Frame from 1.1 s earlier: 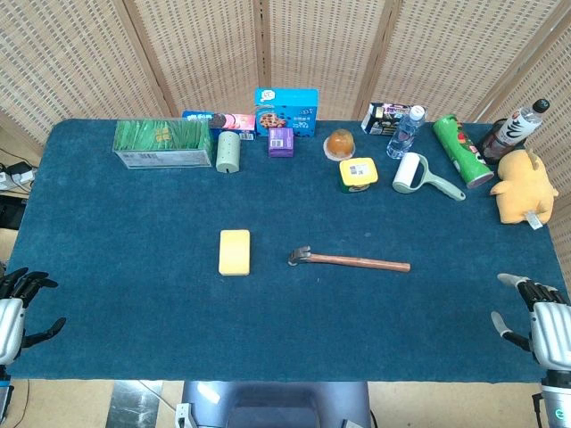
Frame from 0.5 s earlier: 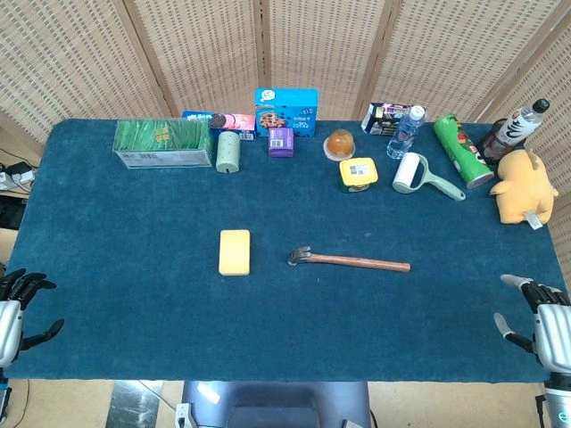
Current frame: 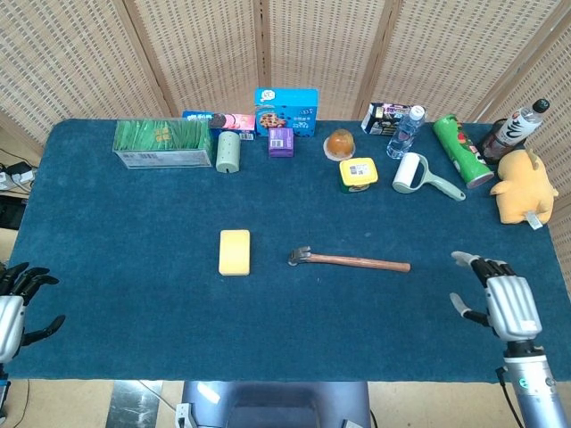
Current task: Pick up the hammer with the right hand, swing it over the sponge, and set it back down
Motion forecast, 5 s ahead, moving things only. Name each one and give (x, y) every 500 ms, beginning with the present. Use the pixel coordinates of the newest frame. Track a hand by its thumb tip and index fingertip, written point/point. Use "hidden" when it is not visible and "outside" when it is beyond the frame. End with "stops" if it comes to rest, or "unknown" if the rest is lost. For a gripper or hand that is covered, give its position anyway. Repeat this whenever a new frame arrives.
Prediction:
wooden-handled claw hammer: (346, 260) (346, 260) (346, 260) (346, 260) (346, 261) (346, 261) (329, 255) (287, 255) (278, 261) (283, 264) (284, 259)
left robot hand: (64, 317)/(59, 281) (65, 303)/(61, 268) (59, 297)/(55, 260) (51, 298)/(45, 262) (37, 303)/(30, 267) (26, 308)/(18, 273) (31, 308)/(23, 273) (25, 313)/(17, 278) (10, 320)/(2, 284) (18, 317)/(9, 283) (24, 316)/(16, 282)
right robot hand: (451, 294)/(452, 254) (385, 283)/(378, 242) (362, 279)/(353, 241) (354, 275)/(347, 243) (343, 271)/(340, 251) (331, 263)/(336, 255) (317, 258)/(323, 250) (283, 259)/(292, 252) (266, 264)/(274, 257) (271, 268)/(276, 260) (272, 263)/(282, 255)

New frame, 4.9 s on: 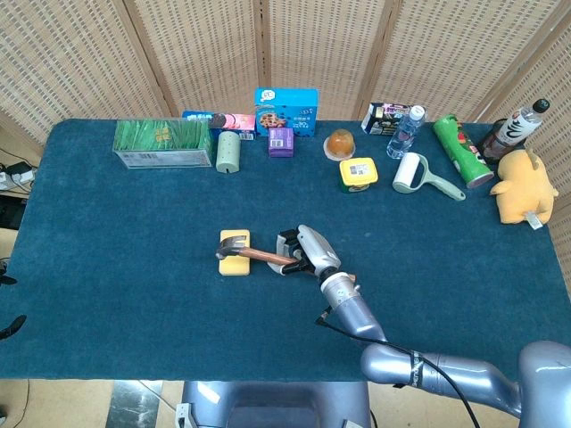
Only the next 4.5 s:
wooden-handled claw hammer: (281, 259) (294, 259) (301, 263) (319, 251) (345, 256) (358, 260) (358, 262) (360, 262) (359, 273) (359, 273)
left robot hand: (25, 316)/(17, 282) (21, 318)/(13, 284) (20, 318)/(13, 284) (30, 317)/(23, 282) (39, 317)/(33, 282) (42, 318)/(37, 284) (43, 318)/(37, 284) (45, 317)/(39, 283) (48, 318)/(42, 284) (49, 319)/(42, 285)
right robot hand: (269, 263)/(280, 255) (280, 261)/(289, 254) (290, 268)/(293, 259) (304, 254)/(312, 246) (331, 259)/(337, 251) (346, 263)/(348, 254) (347, 265)/(345, 253) (351, 265)/(342, 237) (363, 266)/(356, 226) (403, 259)/(406, 243)

